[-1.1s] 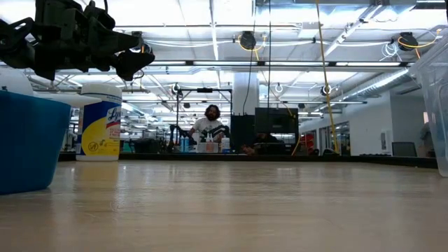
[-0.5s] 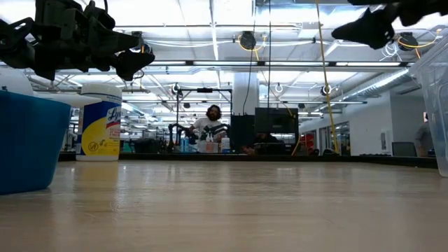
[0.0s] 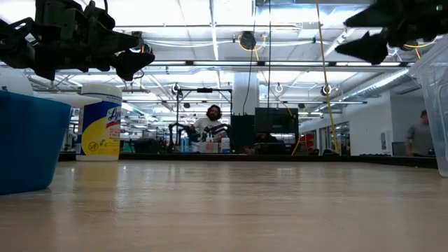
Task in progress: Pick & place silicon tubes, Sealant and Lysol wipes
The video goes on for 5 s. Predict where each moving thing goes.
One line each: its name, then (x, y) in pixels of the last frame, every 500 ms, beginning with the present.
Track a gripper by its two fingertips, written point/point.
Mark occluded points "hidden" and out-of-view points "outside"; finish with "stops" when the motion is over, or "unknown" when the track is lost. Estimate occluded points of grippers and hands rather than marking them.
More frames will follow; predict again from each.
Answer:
robot's left gripper: (155, 56)/(140, 42) (155, 56)/(140, 42) (155, 56)/(140, 42) (155, 56)/(140, 42) (155, 55)/(141, 34) (127, 25)/(109, 2) (118, 49)/(111, 34) (120, 67)/(114, 55) (120, 67)/(116, 59) stops
robot's right gripper: (338, 21)/(332, 46) (342, 62)/(339, 78) (344, 72)/(340, 85) (342, 64)/(339, 79) stops

